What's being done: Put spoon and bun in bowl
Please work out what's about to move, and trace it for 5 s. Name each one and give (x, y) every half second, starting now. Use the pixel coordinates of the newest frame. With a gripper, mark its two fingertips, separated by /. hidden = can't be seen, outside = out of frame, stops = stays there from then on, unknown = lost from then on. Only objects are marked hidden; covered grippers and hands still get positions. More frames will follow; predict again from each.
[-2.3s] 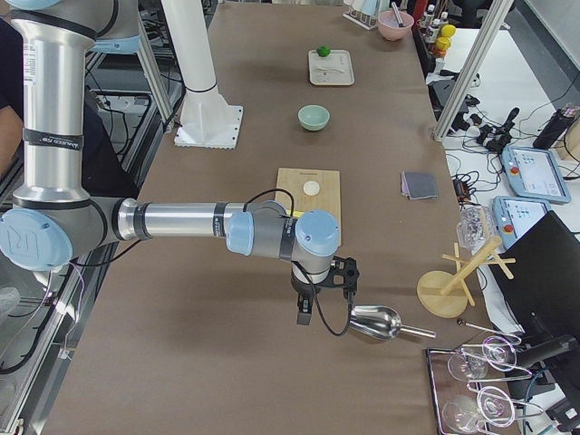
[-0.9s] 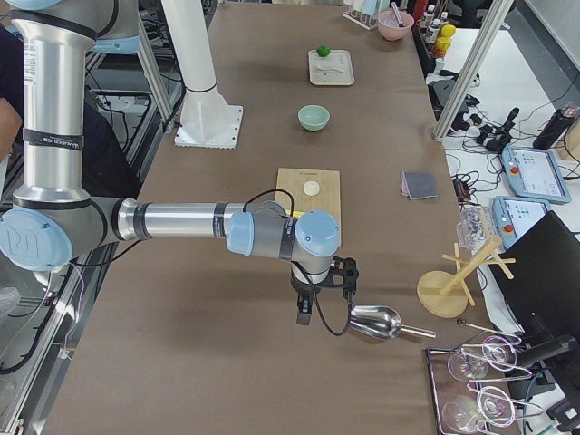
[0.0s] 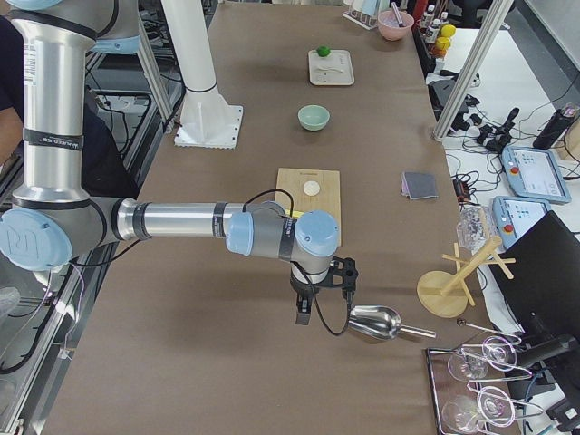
robot's left gripper: outside outside outside outside/(332, 4) (341, 17)/(337, 23) (343, 37)/(340, 44) (338, 56)/(336, 65) (338, 65)/(336, 73) (337, 67)/(335, 74) stops
robot's right gripper: (304, 285)/(301, 318) (304, 284)/(302, 317) (305, 283)/(303, 315) (309, 278)/(308, 310) (316, 264)/(318, 296) (317, 260)/(320, 292) (325, 238)/(328, 269) (337, 216)/(340, 244) (341, 205)/(344, 232) stops

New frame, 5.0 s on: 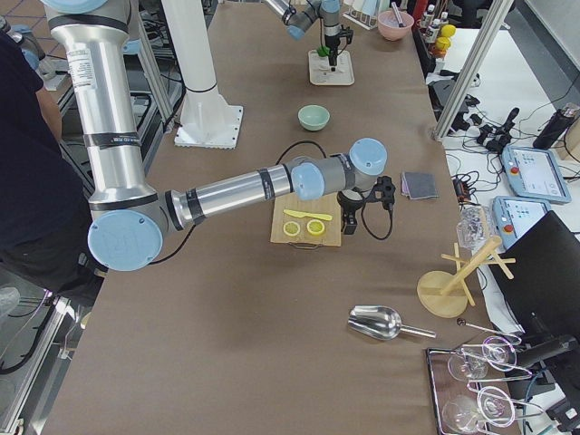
white round bun: hidden hidden (311, 188) (311, 188) (311, 188) (311, 188) (311, 186) (315, 176) (320, 161) (325, 146) (326, 121)
white spoon: (330, 69) (331, 67) (333, 66) (338, 67) (340, 72) (338, 77) (336, 84) hidden hidden hidden (323, 117)
robot's left gripper: (333, 67)/(331, 72) (332, 70)/(332, 72) (333, 67)/(333, 68) (342, 69)/(342, 70) (344, 75)/(344, 76) (341, 81)/(341, 82) (339, 85)/(339, 87) (334, 98)/(334, 100) (327, 110)/(327, 111) (324, 108)/(325, 112) (337, 71)/(335, 81)
robot's right gripper: (342, 203)/(344, 230) (341, 204)/(344, 231) (344, 194)/(345, 219) (341, 175)/(341, 197) (321, 169)/(320, 189) (311, 179)/(311, 197) (310, 183)/(310, 191) (315, 169)/(315, 175) (321, 154)/(321, 157) (324, 145)/(324, 148) (325, 119)/(325, 122)

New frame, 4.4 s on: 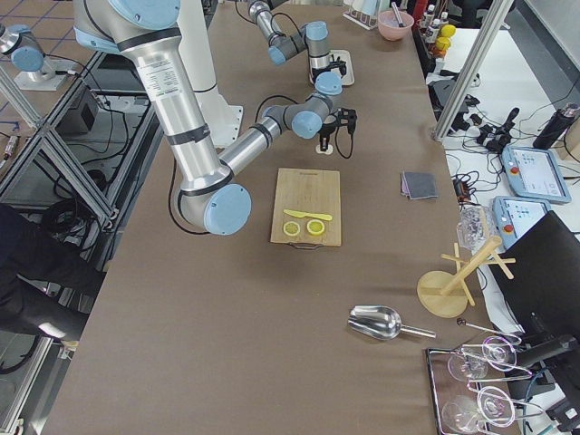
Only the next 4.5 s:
white round bun: (324, 149) (326, 124) (321, 115) (312, 114) (309, 114) (308, 115) hidden hidden hidden (308, 115)
robot's left gripper: (324, 109)/(325, 113) (335, 77)/(333, 86) (348, 49)/(346, 61) (351, 46)/(349, 58) (351, 47)/(349, 59) (350, 47)/(348, 58) (347, 37)/(346, 49) (341, 2)/(340, 13) outside outside
robot's right gripper: (323, 147)/(323, 150) (325, 122)/(325, 125) (320, 110)/(320, 113) (311, 107)/(311, 111) (310, 95)/(310, 109) (318, 96)/(318, 113) (333, 142)/(337, 160) (344, 204)/(352, 225) (324, 262)/(329, 291) (306, 281)/(306, 312)

